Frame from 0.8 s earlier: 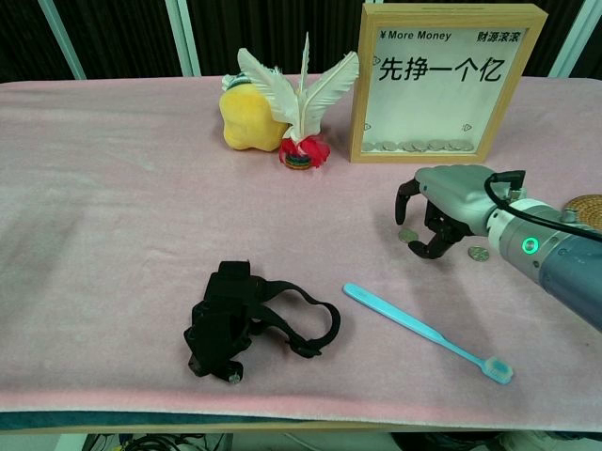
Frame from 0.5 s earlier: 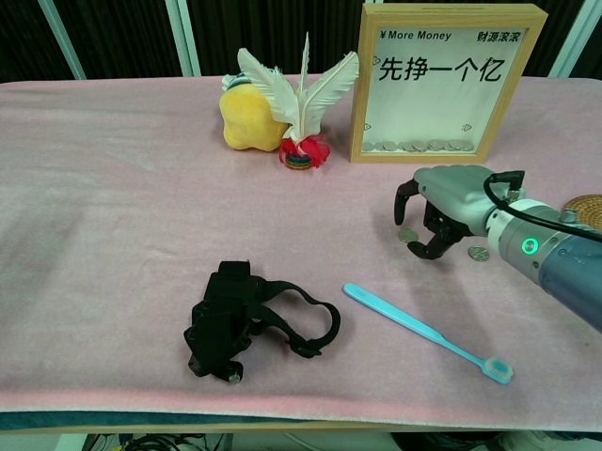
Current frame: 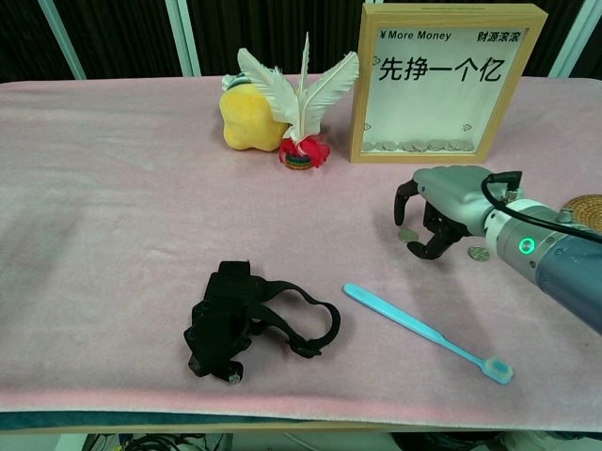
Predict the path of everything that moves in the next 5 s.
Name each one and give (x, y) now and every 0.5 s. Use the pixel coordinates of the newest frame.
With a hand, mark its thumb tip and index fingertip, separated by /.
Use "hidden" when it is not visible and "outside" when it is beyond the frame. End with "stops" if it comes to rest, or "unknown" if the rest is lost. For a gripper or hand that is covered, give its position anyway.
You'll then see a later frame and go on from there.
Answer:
robot hand: (410, 245)/(399, 223) (412, 247)/(400, 225) (414, 247)/(402, 226) (416, 247)/(404, 228) (415, 247)/(404, 229) (414, 248)/(403, 230) (413, 248)/(402, 229) (411, 243)/(403, 229) (410, 236)/(406, 229) (407, 232)/(404, 226) (405, 230)/(404, 225)

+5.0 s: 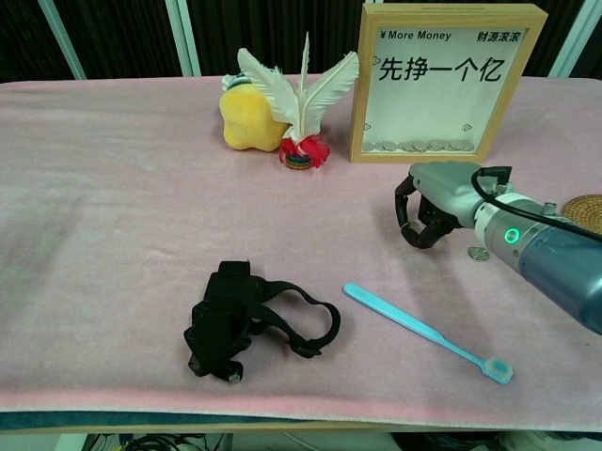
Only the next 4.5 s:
silver coin: (409, 226) (418, 177) (442, 83) hidden hidden hidden (457, 3) (454, 33) (437, 144) (438, 145)
robot hand: (405, 230)/(404, 225) (413, 183)/(411, 176) (438, 89)/(434, 81) outside outside outside (455, 3)/(451, 0) (457, 5)/(452, 0) outside outside

